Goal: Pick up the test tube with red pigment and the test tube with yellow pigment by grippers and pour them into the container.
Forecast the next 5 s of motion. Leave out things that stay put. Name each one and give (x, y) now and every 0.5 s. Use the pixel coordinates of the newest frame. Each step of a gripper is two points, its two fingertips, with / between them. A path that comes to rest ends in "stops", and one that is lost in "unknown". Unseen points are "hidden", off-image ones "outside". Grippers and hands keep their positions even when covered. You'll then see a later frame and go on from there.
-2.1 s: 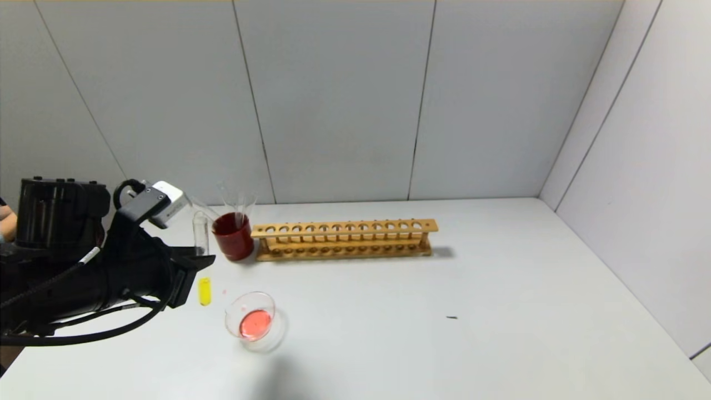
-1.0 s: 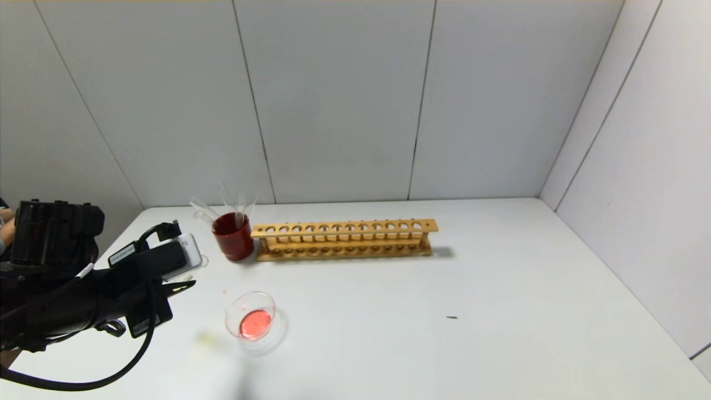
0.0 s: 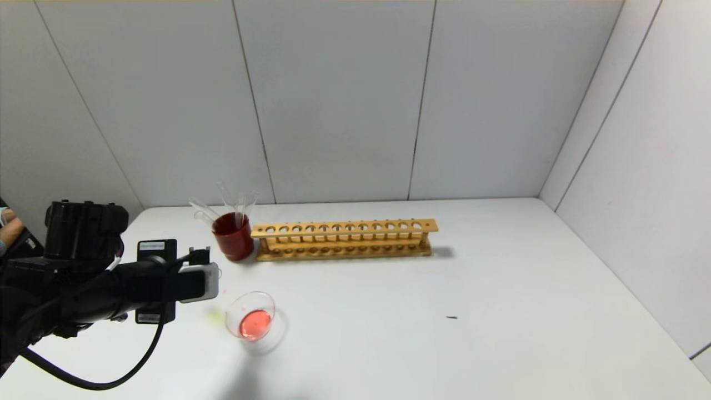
test tube with yellow pigment: (196, 272) (202, 264) (204, 263) (208, 257) (212, 254) (213, 252) (215, 254) (216, 250) (217, 247) stops
robot's left gripper: (200, 269)/(201, 278) (207, 268)/(205, 277) (211, 266)/(209, 274) (215, 259)/(213, 266) (217, 258)/(214, 265) (219, 257)/(216, 264) (221, 256)/(217, 263) (222, 256)/(218, 262) (222, 248)/(218, 253) stops

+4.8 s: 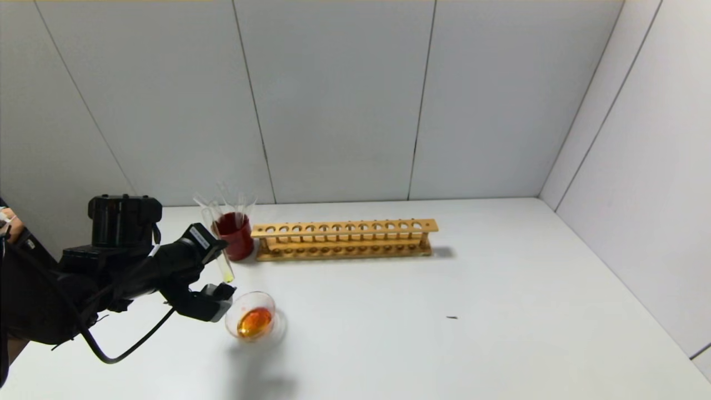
test tube with yellow pigment: (218, 246) (222, 243) (223, 242) (221, 238) (218, 234) (219, 221) (223, 201) (229, 181) (232, 163) (226, 159) (220, 155)
robot's left gripper: (225, 248)/(220, 254) (229, 246)/(224, 251) (228, 243)/(223, 248) (230, 242)/(225, 247) (224, 237)/(218, 242) (222, 232)/(218, 238) (213, 204)/(214, 212) (224, 158)/(231, 164) (234, 159)/(241, 163) (219, 167)/(227, 169) (215, 148)/(223, 149)

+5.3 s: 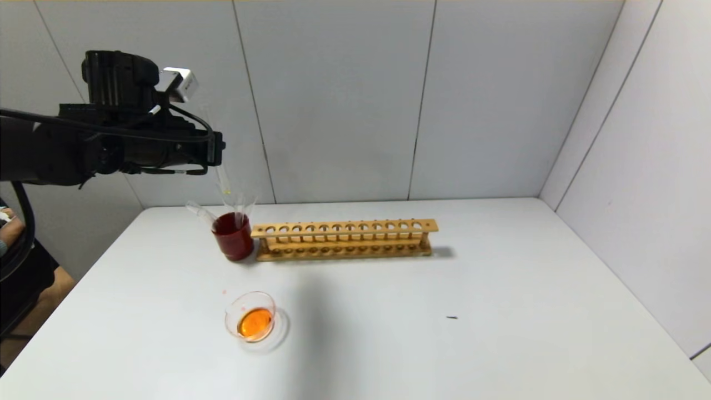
test tube with yellow pigment: (217, 152) (220, 159) (223, 174) (225, 189) (226, 198) (227, 202) (228, 204) (228, 206) (228, 215) stops
robot's left gripper: (216, 145)/(223, 146) (217, 151)/(224, 152) (222, 171)/(228, 172) (224, 186)/(230, 186) (226, 193)/(232, 194) (227, 197)/(233, 198) (227, 199)/(233, 199) (227, 201)/(233, 201) (225, 199)/(236, 200) (212, 195)/(248, 198) (206, 184)/(248, 188)

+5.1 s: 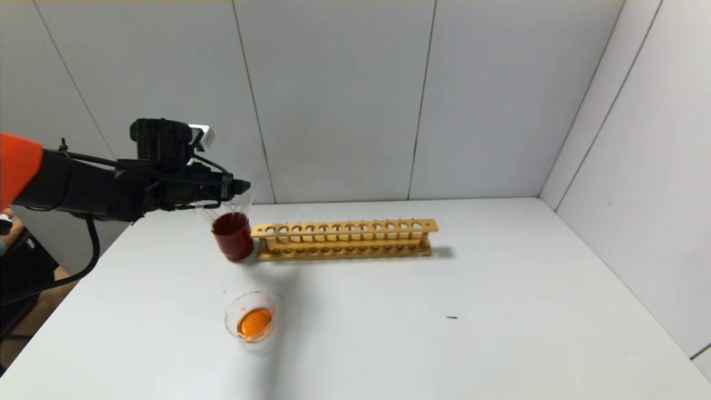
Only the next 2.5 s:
robot's left gripper: (206, 181)/(248, 184) (174, 149)/(224, 153) (54, 159)/(131, 163) outside outside outside

